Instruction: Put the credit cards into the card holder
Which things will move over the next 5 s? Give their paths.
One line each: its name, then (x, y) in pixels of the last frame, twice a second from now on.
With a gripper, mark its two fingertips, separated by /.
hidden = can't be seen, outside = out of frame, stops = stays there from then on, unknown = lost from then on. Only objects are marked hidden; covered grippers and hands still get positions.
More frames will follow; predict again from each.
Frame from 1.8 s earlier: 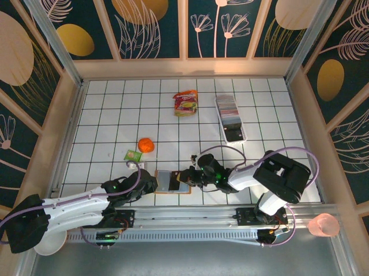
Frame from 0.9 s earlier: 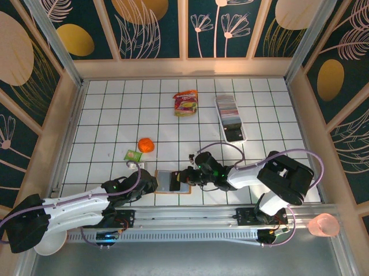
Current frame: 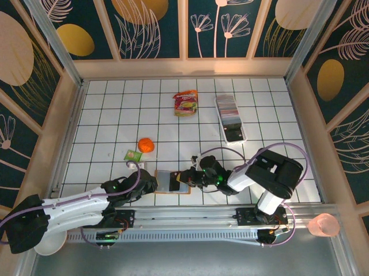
robot's left gripper: (153, 182)/(156, 181) (151, 182)/(156, 181) (151, 182)/(155, 181) (151, 182)/(155, 181) (148, 181)/(157, 178) (147, 177)/(156, 174) (152, 181)/(159, 180) (153, 180)/(157, 180) stops

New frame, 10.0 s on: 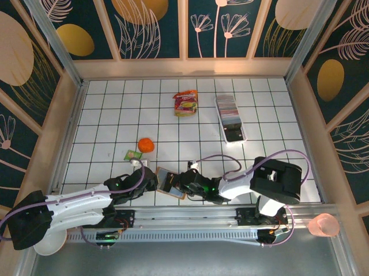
robot's left gripper: (155, 179)/(155, 179) (156, 179)/(156, 179) (156, 179)/(156, 179) (156, 179)/(156, 179) (156, 179)/(156, 179) (156, 179)/(157, 179) (156, 180)/(157, 179) (156, 180)/(158, 180) (156, 180)/(158, 180) (149, 181)/(156, 180) (146, 180)/(153, 179)

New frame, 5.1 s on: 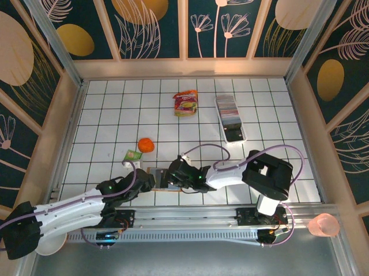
robot's right gripper: (168, 176)/(171, 177) (165, 176)/(167, 176) (165, 175)/(168, 176) (168, 172)/(173, 173) (177, 178)/(182, 179) (175, 179)/(180, 180) (170, 178)/(176, 179) (166, 176)/(172, 178) (164, 174)/(170, 176) (162, 173)/(167, 175) (161, 173)/(161, 173)

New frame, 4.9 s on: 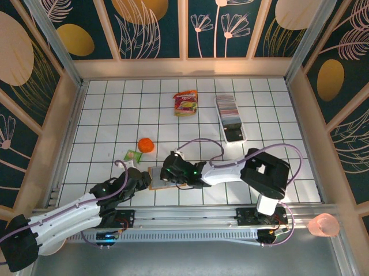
orange card holder: (167, 177) (167, 177) (167, 177) (169, 177) (172, 177) (174, 177) stops
black credit card: (159, 178) (159, 178) (159, 178) (161, 178) (164, 178) (166, 178) stops
robot's left gripper: (142, 177)/(148, 175) (142, 175)/(151, 171) (147, 172)/(157, 169) (152, 175)/(160, 173) (155, 175)/(163, 173) (157, 175)/(164, 173) stops
robot's right gripper: (163, 173)/(163, 173) (161, 173)/(161, 173) (187, 121)/(187, 121) (224, 128)/(228, 117) (237, 134)/(237, 120) (233, 131)/(232, 119) (229, 127)/(228, 119) (230, 125)/(229, 121) (230, 124)/(229, 121) stops

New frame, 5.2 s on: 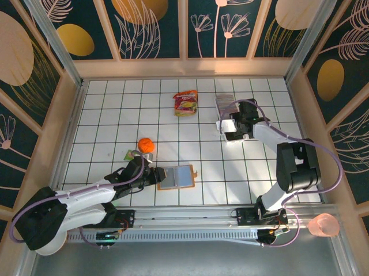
black credit card: hidden hidden (206, 126) (182, 173) (181, 173) (181, 174) (179, 175) (179, 177) stops
robot's right gripper: (231, 123)/(231, 123) (234, 120)/(234, 120) (208, 125)/(208, 125) (184, 170)/(184, 170) (182, 170)/(182, 170) (183, 170)/(183, 170) (183, 171)/(183, 171) stops

